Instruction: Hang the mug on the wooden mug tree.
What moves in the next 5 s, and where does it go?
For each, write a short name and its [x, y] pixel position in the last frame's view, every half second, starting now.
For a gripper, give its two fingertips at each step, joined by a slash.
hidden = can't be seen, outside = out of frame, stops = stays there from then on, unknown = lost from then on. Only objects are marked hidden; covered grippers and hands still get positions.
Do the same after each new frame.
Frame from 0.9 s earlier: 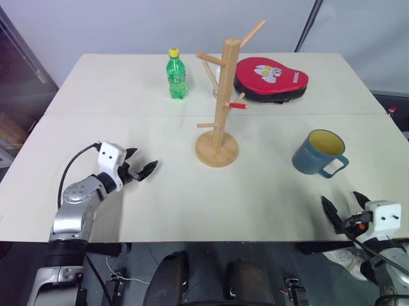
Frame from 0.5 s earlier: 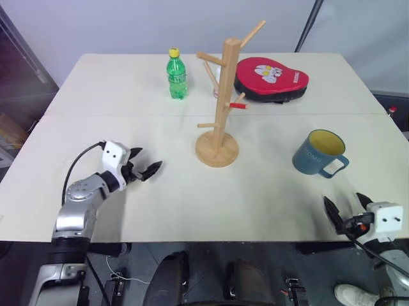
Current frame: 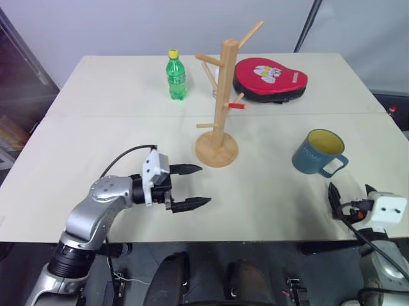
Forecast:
blue mug with yellow interior: [320, 153] [320, 153] [318, 155] [314, 157] [310, 155] [306, 154] [305, 154] [304, 154] [303, 157] [255, 152] [239, 141]
left gripper: [203, 168]/[212, 199] [209, 167]/[218, 198] [212, 166]/[221, 198] [213, 165]/[222, 198] [213, 166]/[222, 199] [213, 166]/[222, 199] [213, 166]/[222, 200] [214, 165]/[223, 199] [212, 164]/[221, 197] [189, 149]/[201, 178] [177, 137]/[190, 164]
right gripper: [330, 182]/[366, 184] [326, 172]/[363, 176] [327, 168]/[359, 173] [325, 167]/[354, 171] [317, 169]/[348, 170] [309, 170]/[342, 170] [314, 167]/[348, 167] [317, 162]/[340, 161] [320, 160]/[329, 158] [276, 137]/[280, 132] [258, 122]/[262, 117]

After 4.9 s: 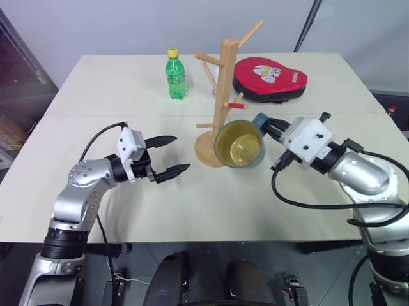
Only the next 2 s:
blue mug with yellow interior: [241, 143] [232, 133] [226, 128] stops
left gripper: [177, 138]/[190, 164] [176, 135]/[190, 161] [176, 133]/[191, 159] [164, 133]/[181, 154] [144, 136]/[166, 147]
right gripper: [261, 124]/[265, 119] [249, 114]/[253, 109] [240, 109]/[251, 102] [259, 125]/[278, 117] [291, 147]/[307, 141]

